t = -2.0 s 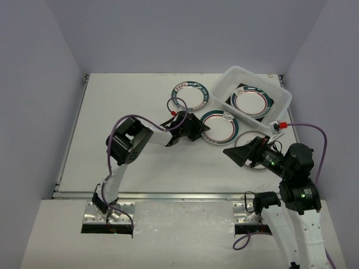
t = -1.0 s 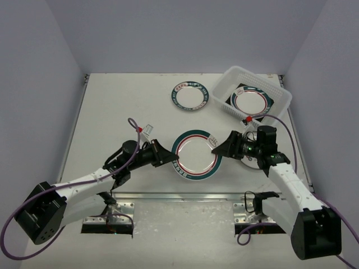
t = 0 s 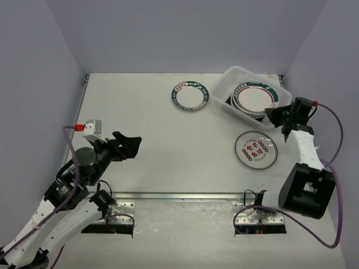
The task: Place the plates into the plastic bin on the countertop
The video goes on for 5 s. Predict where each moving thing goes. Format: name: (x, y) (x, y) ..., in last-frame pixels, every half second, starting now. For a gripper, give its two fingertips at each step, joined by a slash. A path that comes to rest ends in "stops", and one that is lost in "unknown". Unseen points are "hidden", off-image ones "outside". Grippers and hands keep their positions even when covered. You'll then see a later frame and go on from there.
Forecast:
plate with lettered teal rim: (190, 96) (190, 96) (190, 96) (190, 96) (190, 96) (187, 100) (182, 131) (189, 147) (210, 128) (250, 103) (252, 100)
robot's left gripper: (122, 139)/(140, 138) (125, 140)/(143, 141) (128, 141)/(147, 141) (158, 142)/(172, 135) (173, 107)/(181, 94) (177, 104)/(177, 104) (164, 138)/(164, 138) (170, 148)/(170, 148) (140, 124)/(155, 120) (132, 140)/(150, 141) (135, 141)/(152, 144)
robot's right gripper: (266, 110)/(266, 110) (265, 100)/(268, 112) (257, 97)/(265, 114) (227, 121)/(237, 124) (224, 162)/(233, 157) (225, 160)/(234, 157) (214, 146)/(221, 151) (204, 145)/(211, 148) (220, 135)/(220, 135) (264, 114)/(264, 114) (262, 95)/(266, 110)

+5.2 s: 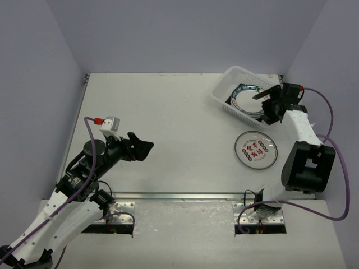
white plate with red characters: (256, 150) (256, 150) (256, 150) (256, 150) (251, 151) (248, 125) (249, 96) (246, 93) (246, 94) (250, 97) (250, 98)
robot's left gripper: (135, 140)/(152, 144) (145, 141)/(161, 142) (205, 145)/(219, 141) (239, 147)/(245, 144) (228, 156)/(228, 156) (227, 120)/(227, 120) (231, 97)/(231, 97) (229, 88)/(229, 88) (232, 91)/(238, 89) (234, 94)/(242, 91) (233, 98)/(248, 93)
robot's right gripper: (255, 98)/(262, 115) (250, 114)/(262, 126) (249, 147)/(264, 151) (244, 155)/(258, 159) (245, 155)/(260, 159) (249, 154)/(264, 157) (246, 159)/(260, 160) stops

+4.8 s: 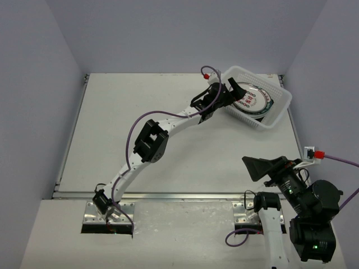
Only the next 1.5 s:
robot's left gripper: (231, 96)/(246, 91) (233, 101)/(249, 97) (160, 94)/(182, 91) (97, 128)/(120, 124)
robot's right gripper: (245, 156)/(259, 158) (247, 157)/(260, 158) (250, 144)/(269, 147) (251, 147)/(274, 145)

